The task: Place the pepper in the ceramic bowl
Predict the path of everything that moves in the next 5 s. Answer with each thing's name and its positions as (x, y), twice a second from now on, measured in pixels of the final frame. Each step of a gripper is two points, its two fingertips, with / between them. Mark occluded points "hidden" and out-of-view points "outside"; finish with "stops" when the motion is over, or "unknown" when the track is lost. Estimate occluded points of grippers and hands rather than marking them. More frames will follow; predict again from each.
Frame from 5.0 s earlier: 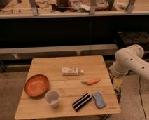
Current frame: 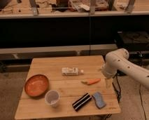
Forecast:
robot's right gripper: (107, 86)/(99, 71) (106, 86)/(98, 72) (105, 86)/(96, 72) (104, 87)/(95, 73) (103, 87)/(94, 74) (103, 88)/(93, 75) (102, 88)/(93, 76) (101, 88)/(92, 76) (100, 88)/(91, 76) (99, 88)/(90, 76) (99, 88)/(89, 76)

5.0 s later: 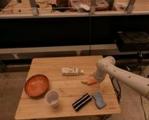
robot's right gripper: (99, 88)/(89, 76) (98, 88)/(89, 76) (98, 88)/(89, 76) (97, 87)/(88, 76) (97, 87)/(88, 76) (97, 87)/(87, 76) (96, 87)/(87, 75) stops

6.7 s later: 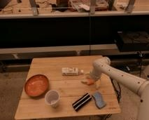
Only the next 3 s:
orange pepper: (92, 82) (91, 81) (91, 81) (91, 80) (90, 79) (86, 78) (79, 77)
robot's right gripper: (95, 86)/(86, 75) (93, 84)/(87, 78) (91, 81)/(90, 80) (90, 81)/(89, 80) (91, 79)/(89, 77) (86, 76)/(84, 75) (76, 75)/(74, 74)

